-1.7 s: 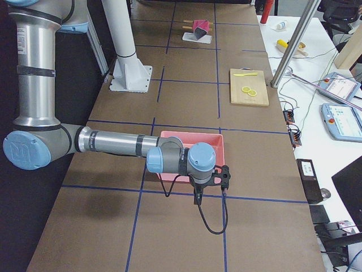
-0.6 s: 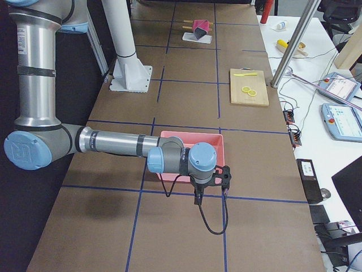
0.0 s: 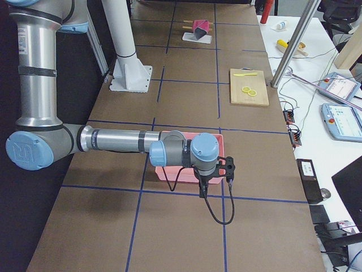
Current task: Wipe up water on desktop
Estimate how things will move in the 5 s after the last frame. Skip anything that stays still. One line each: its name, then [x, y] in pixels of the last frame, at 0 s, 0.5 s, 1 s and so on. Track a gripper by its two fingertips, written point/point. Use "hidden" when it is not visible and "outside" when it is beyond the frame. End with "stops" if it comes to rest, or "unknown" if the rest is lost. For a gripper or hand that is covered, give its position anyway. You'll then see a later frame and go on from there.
pink and grey cloth: [200, 29] [200, 29] [200, 29] [200, 29] [200, 29] [202, 25] [203, 21] [207, 17] [212, 13] [213, 26] [209, 36]
robot's left gripper: outside [206, 6]/[205, 9] [202, 16]/[202, 19] [202, 19]/[202, 22] [202, 21]/[202, 22] [201, 21]/[201, 21] [204, 14]/[204, 14] [211, 2]/[211, 2] [213, 6]/[213, 6] [211, 25]/[211, 25] [210, 31]/[211, 31]
robot's right gripper: [204, 172]/[203, 193] [204, 169]/[204, 189] [206, 168]/[205, 188] [206, 167]/[206, 187] [209, 165]/[209, 185] [209, 165]/[210, 185] [208, 165]/[209, 185] [211, 153]/[213, 172] [219, 113]/[221, 130] [215, 76]/[220, 90] [203, 60]/[210, 72]

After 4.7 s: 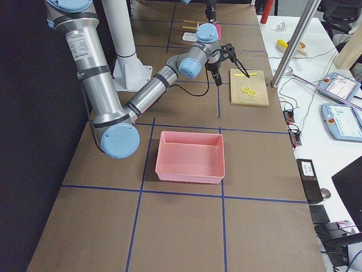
pink and grey cloth: [213, 32] [207, 38] [202, 43] [197, 49] [195, 52] [193, 54] [192, 54] [192, 54] [191, 54] [191, 54] [189, 59]
robot's left gripper: [211, 27]/[211, 27] [209, 32]/[209, 32] [202, 37]/[202, 37] [197, 42]/[197, 42] [195, 44]/[195, 44] [194, 46]/[194, 46] [193, 47]/[193, 47] [193, 48]/[193, 48] [192, 48]/[193, 48] [192, 46]/[196, 44] [202, 39]/[207, 37]
robot's right gripper: [212, 69]/[218, 83] [199, 56]/[207, 67] [188, 47]/[196, 57] [185, 45]/[194, 54] [184, 46]/[193, 55] [182, 46]/[191, 55] [182, 46]/[189, 54] [186, 50]/[186, 50] stops

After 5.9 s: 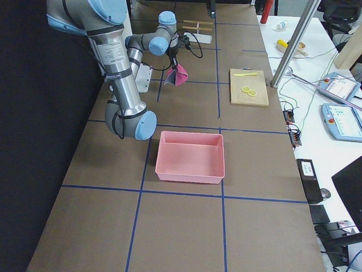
pink and grey cloth: [176, 75] [179, 87] [185, 99] [197, 111] [208, 122] [200, 117] [185, 105] [179, 97] [191, 102] [201, 104] [203, 98]
robot's left gripper: [210, 18]/[213, 20] [207, 11]/[209, 14] [206, 9]/[207, 13] [204, 9]/[206, 12] [203, 7]/[205, 10] outside/[205, 4] outside outside stops
robot's right gripper: [175, 67]/[175, 68] [174, 79]/[174, 79] [186, 94]/[186, 95] [202, 107]/[202, 107] [213, 118]/[213, 119] [205, 112]/[205, 112] [187, 99]/[187, 100] [183, 92]/[183, 92] [196, 98]/[196, 99] [212, 103]/[212, 103] [208, 91]/[208, 92]

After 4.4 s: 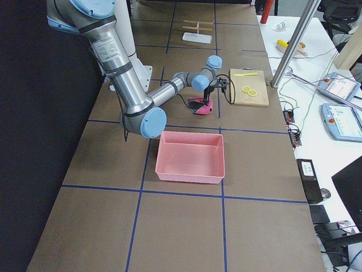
pink and grey cloth: [200, 106] [203, 100] [205, 95] [204, 112] [203, 130] [201, 144] [199, 154] [199, 156] [199, 156] [199, 156] hidden
robot's right gripper: [210, 103]/[210, 103] [210, 95]/[210, 95] [205, 86]/[205, 87] [203, 102]/[203, 103] [202, 125]/[202, 126] [201, 128]/[201, 131] [201, 121]/[203, 135] [205, 137]/[207, 155] [204, 157]/[207, 176] [203, 165]/[204, 185] [202, 169]/[202, 189]

